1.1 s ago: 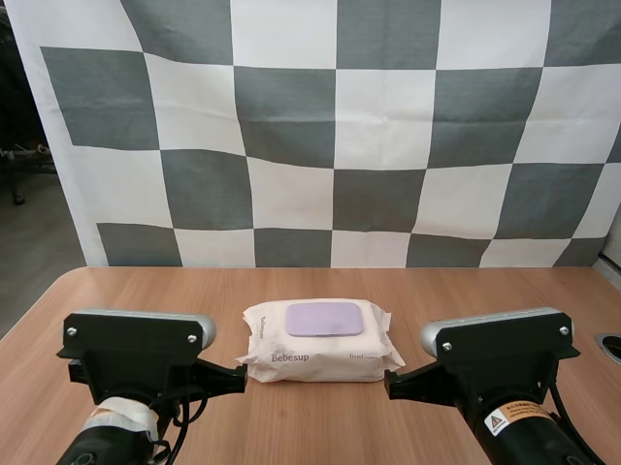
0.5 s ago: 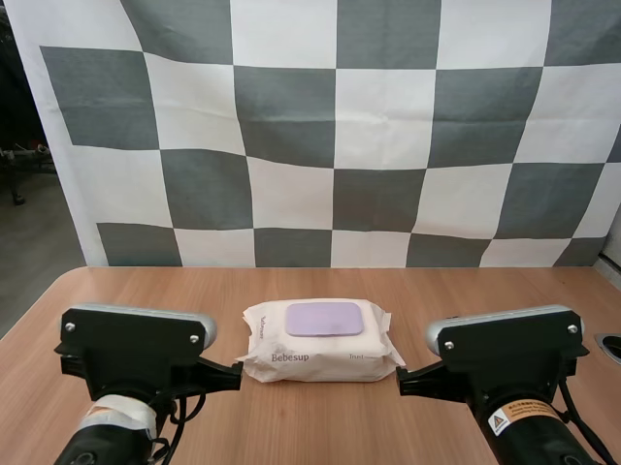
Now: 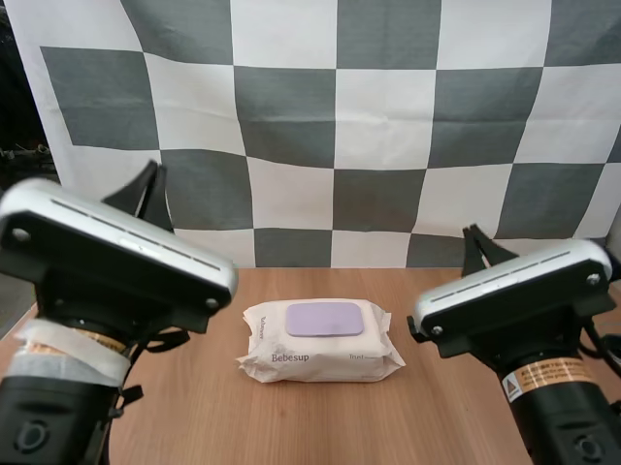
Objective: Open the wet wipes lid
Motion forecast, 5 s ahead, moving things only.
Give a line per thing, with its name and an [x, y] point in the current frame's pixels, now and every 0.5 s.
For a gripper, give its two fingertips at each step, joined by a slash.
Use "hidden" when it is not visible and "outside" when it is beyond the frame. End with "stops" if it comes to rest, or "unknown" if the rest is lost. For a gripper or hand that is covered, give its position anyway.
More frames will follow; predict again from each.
robot's left gripper: [157, 171]/[158, 171] [111, 181]/[111, 181] [174, 280]/[174, 280] [223, 333]/[223, 333] [222, 344]/[243, 345] [235, 348]/[257, 361] [266, 345]/[289, 364] [248, 338]/[273, 357] [254, 344]/[278, 360] [259, 348]/[272, 357] [264, 352]/[265, 353]
robot's right gripper: [462, 242]/[462, 242] [448, 251]/[448, 251] [393, 304]/[393, 304] [369, 310]/[376, 293] [341, 365]/[347, 340] [304, 378]/[314, 351] [315, 372]/[322, 344] [326, 363]/[332, 336] [324, 359]/[330, 332] [332, 362]/[338, 334] [328, 362]/[335, 335]

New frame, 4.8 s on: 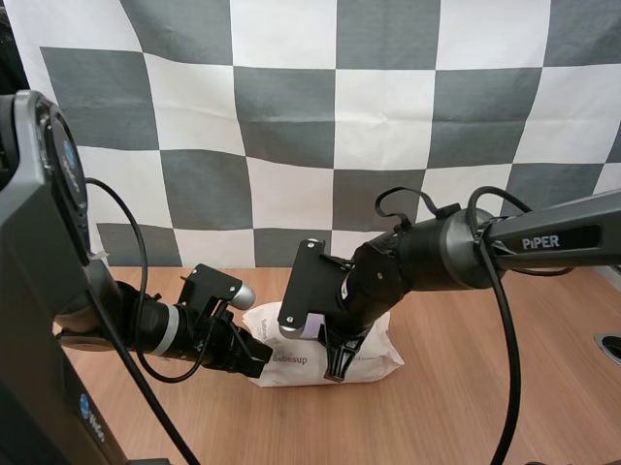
wet wipes pack with purple lid: [320, 342] [316, 337] [311, 333] [305, 329] [300, 325] stops
robot's left gripper: [262, 350]/[268, 355] [264, 352]/[265, 353] [264, 354]/[264, 355] [262, 358]/[262, 359] [264, 358]/[264, 358] [266, 355]/[266, 355] [238, 287]/[250, 299] [125, 222]/[125, 222] [78, 306]/[78, 306] [104, 327]/[104, 327] [176, 325]/[176, 325]
robot's right gripper: [331, 365]/[336, 338] [328, 355]/[332, 338] [326, 347]/[328, 337] [320, 318]/[320, 317] [310, 291]/[311, 291] [304, 298]/[304, 298] [320, 260]/[322, 257] [352, 233]/[352, 233] [402, 241]/[402, 241] [441, 327]/[441, 327] [451, 331]/[451, 331]

